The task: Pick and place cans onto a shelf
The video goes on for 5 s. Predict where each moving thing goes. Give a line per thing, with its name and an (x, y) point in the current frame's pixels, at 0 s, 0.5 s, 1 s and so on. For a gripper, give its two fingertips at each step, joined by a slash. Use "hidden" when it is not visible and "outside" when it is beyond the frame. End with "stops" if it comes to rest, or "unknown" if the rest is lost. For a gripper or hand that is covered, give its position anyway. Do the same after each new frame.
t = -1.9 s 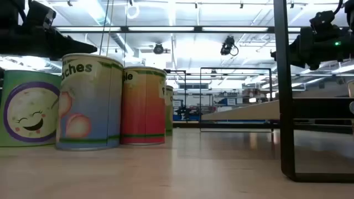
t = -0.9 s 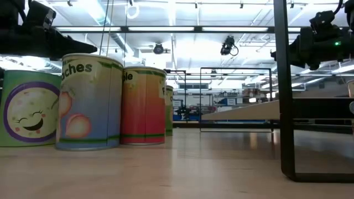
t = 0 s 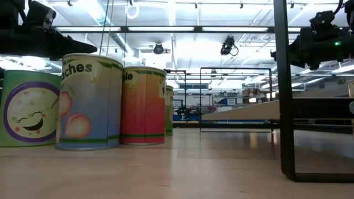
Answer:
robot's left gripper: (97, 50)/(94, 49) (97, 50)/(94, 49) (98, 54)/(92, 32) (97, 56)/(92, 30) (97, 54)/(86, 31) (97, 43)/(83, 23) (97, 46)/(79, 25) (104, 36)/(93, 16) (105, 31)/(97, 14) (105, 30)/(99, 18) (105, 29)/(99, 19)
robot's right gripper: (270, 56)/(274, 60) (270, 56)/(274, 60) (270, 56)/(274, 60) (270, 56)/(274, 60) (270, 56)/(274, 59) (271, 39)/(273, 47) (269, 31)/(271, 39) (260, 41)/(260, 48) (282, 63)/(286, 70) (322, 76)/(338, 78) (336, 74)/outside

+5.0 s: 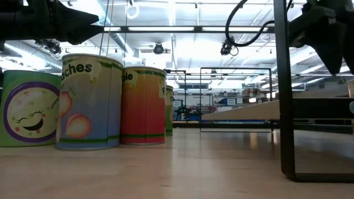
orange corn can: (352, 108) (352, 108) (352, 108) hidden hidden (339, 64) (291, 76) (276, 82) (267, 87) stops
robot's left gripper: (105, 29)/(99, 19) (105, 34)/(100, 23) (105, 35)/(100, 24) stops
robot's right gripper: (336, 74)/outside (347, 89)/outside outside outside outside (344, 66)/outside (275, 73)/(275, 75) (262, 81)/(260, 84) (260, 78)/(255, 76) (261, 75)/(250, 69) (276, 76)/(268, 65)

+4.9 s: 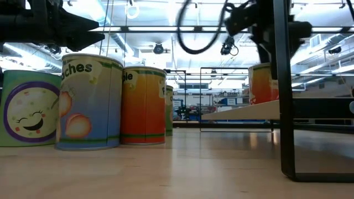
orange corn can: (266, 88) (265, 88) (265, 88) (259, 90) (257, 91) (257, 91) (258, 91) (262, 91) (266, 92) stops
robot's left gripper: (105, 37)/(100, 26) (105, 37)/(100, 26) (105, 37)/(100, 26) (105, 37)/(100, 26) (105, 37)/(100, 26) (105, 37)/(100, 27) (105, 38)/(100, 27) (105, 38)/(100, 28) (105, 41)/(100, 31) (105, 46)/(101, 39) (105, 43)/(95, 32)
robot's right gripper: (274, 79)/(264, 68) (282, 69)/(279, 58) (281, 72)/(280, 65) (275, 70)/(278, 58) (258, 65)/(264, 59) (217, 80)/(223, 74) (239, 90)/(243, 82) (250, 88)/(253, 77) (209, 67)/(215, 63) (208, 42)/(208, 54) (246, 23)/(246, 36)

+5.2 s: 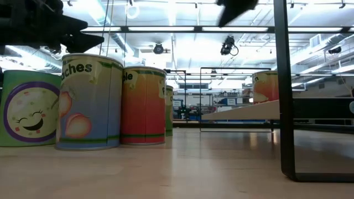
red-orange pineapple can: (142, 106) (142, 106) (142, 106) (142, 106) (142, 106) (141, 105) (137, 105) (133, 105) (155, 81) (171, 76) (190, 76)
blue peaches can: (90, 102) (90, 102) (90, 102) (90, 102) (90, 102) (89, 102) (82, 101) stops
robot's left gripper: (104, 40)/(88, 27) (105, 46)/(90, 35) (105, 45)/(92, 34) (105, 46)/(95, 35) stops
robot's right gripper: (215, 8)/(218, 28) (152, 19)/(160, 38) (137, 35)/(144, 51) (142, 56)/(146, 65) (153, 56)/(152, 65) (172, 79)/(165, 80) (146, 97)/(144, 95) (136, 89)/(138, 89) (158, 53)/(158, 61) (171, 65)/(171, 74) (180, 52)/(178, 64)

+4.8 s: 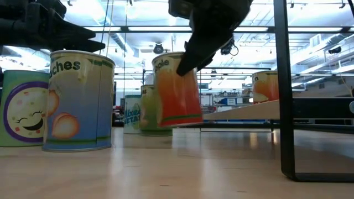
red-orange pineapple can: (178, 90) (207, 56) (272, 62) (293, 88) (293, 89) (292, 90) (285, 89) stops
robot's left gripper: (106, 46)/(96, 36) (106, 46)/(96, 35) (106, 46)/(96, 35) (106, 46)/(96, 34) (106, 46)/(96, 34) (106, 46)/(96, 34) (106, 46)/(96, 35) (106, 46)/(96, 35) (106, 46)/(96, 35) (106, 46)/(96, 35) (108, 54)/(98, 45)
robot's right gripper: (178, 73)/(177, 81) (208, 40)/(205, 50) (270, 47)/(267, 52) (292, 73)/(293, 75) (302, 83)/(303, 83) (301, 86)/(303, 85) (279, 34)/(285, 43) (247, 53)/(249, 53) (262, 73)/(260, 64) (268, 74)/(265, 63) (208, 47)/(214, 50)

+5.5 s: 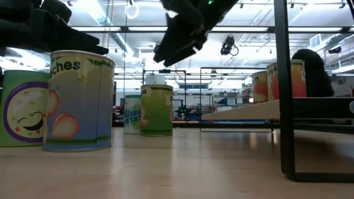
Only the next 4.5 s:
yellow-green food can: (157, 111) (157, 111) (157, 111) (157, 110) (163, 110) (169, 111) stops
white and teal mixed vegetables can: (137, 114) (137, 114) (137, 114) (137, 114) (138, 114) (139, 114) (164, 72) (208, 68) (217, 81) (224, 94)
robot's left gripper: (109, 51)/(100, 43) (110, 49)/(101, 39) (102, 60)/(106, 56) stops
robot's right gripper: (155, 61)/(165, 66) (133, 56)/(145, 59) (115, 76)/(130, 77) (128, 95)/(142, 95) (130, 102)/(144, 102) (131, 101)/(141, 101) (154, 59)/(162, 60) (199, 59)/(203, 58) (215, 68)/(219, 67) (215, 86)/(223, 85)

